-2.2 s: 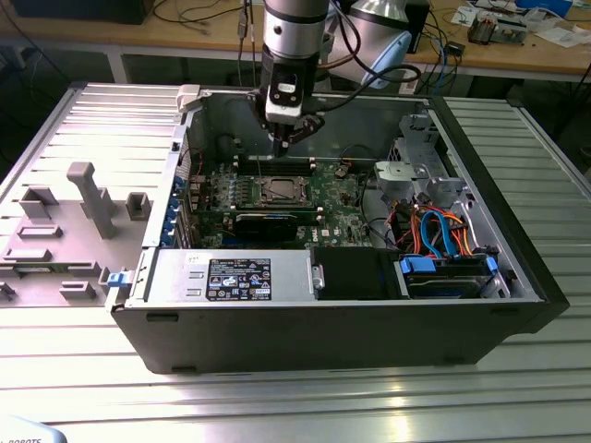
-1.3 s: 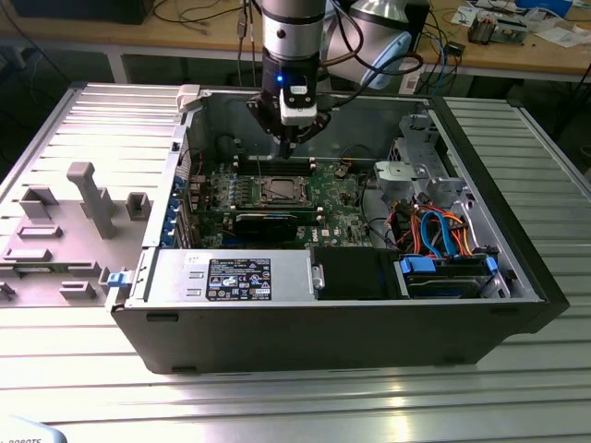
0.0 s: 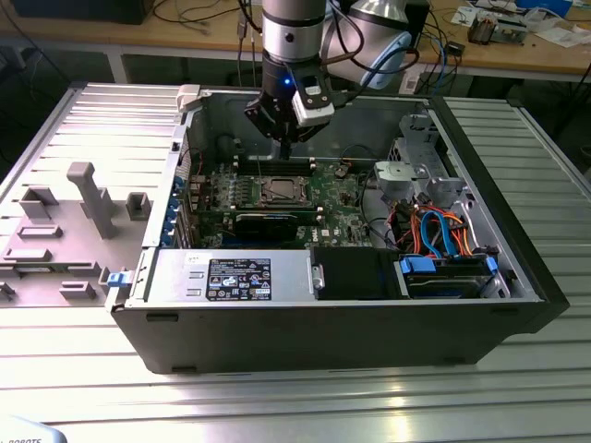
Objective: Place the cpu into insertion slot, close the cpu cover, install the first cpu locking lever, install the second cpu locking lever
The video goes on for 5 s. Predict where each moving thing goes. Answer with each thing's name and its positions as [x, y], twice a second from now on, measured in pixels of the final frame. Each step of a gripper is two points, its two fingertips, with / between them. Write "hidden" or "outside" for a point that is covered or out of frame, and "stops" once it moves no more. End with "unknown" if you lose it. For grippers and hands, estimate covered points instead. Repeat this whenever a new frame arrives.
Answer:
gripper: [285, 157]/[285, 157] [285, 158]/[284, 158] [285, 157]/[285, 157] [282, 158]/[282, 158] [271, 158]/[270, 158] [262, 159]/[262, 159] [254, 159]/[254, 159] [250, 160]/[249, 160] [248, 159]/[248, 159] [249, 156]/[248, 156] [249, 154]/[249, 154]

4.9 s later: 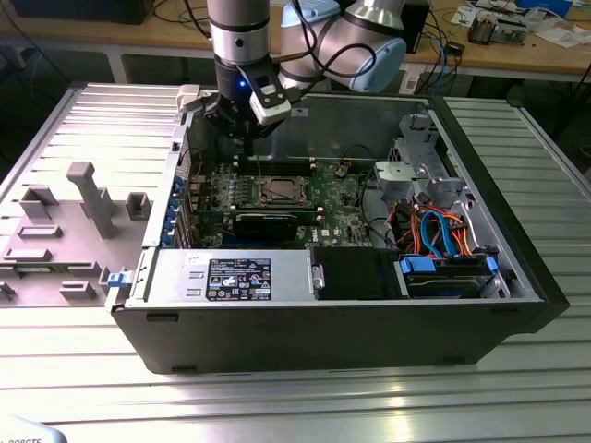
metal cpu locking lever: [259, 161] [259, 161] [259, 161] [260, 161] [263, 161] [271, 164] [278, 167] stops
gripper: [249, 154]/[248, 154] [249, 153]/[249, 153] [250, 152]/[250, 152] [254, 152]/[254, 152] [258, 152]/[257, 152] [261, 153]/[261, 153] [263, 154]/[263, 154] [264, 155]/[264, 155] [265, 156]/[265, 156] [268, 156]/[268, 156] [270, 158]/[270, 158]

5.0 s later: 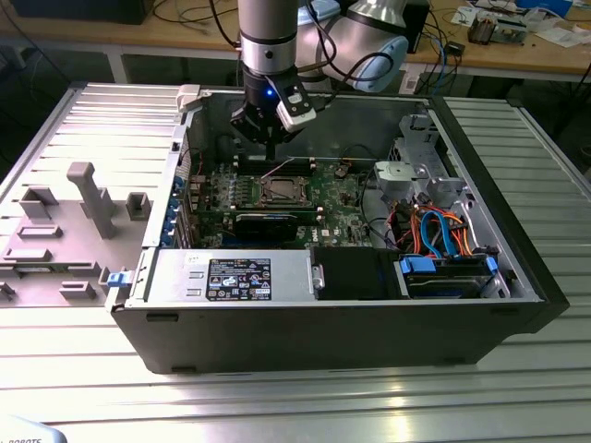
gripper: [270, 158]/[270, 158] [272, 159]/[272, 159] [274, 160]/[274, 160] [276, 161]/[276, 161] [278, 161]/[278, 161] [281, 162]/[280, 162] [283, 163]/[283, 163] [286, 165]/[286, 165] [288, 166]/[287, 166] stops

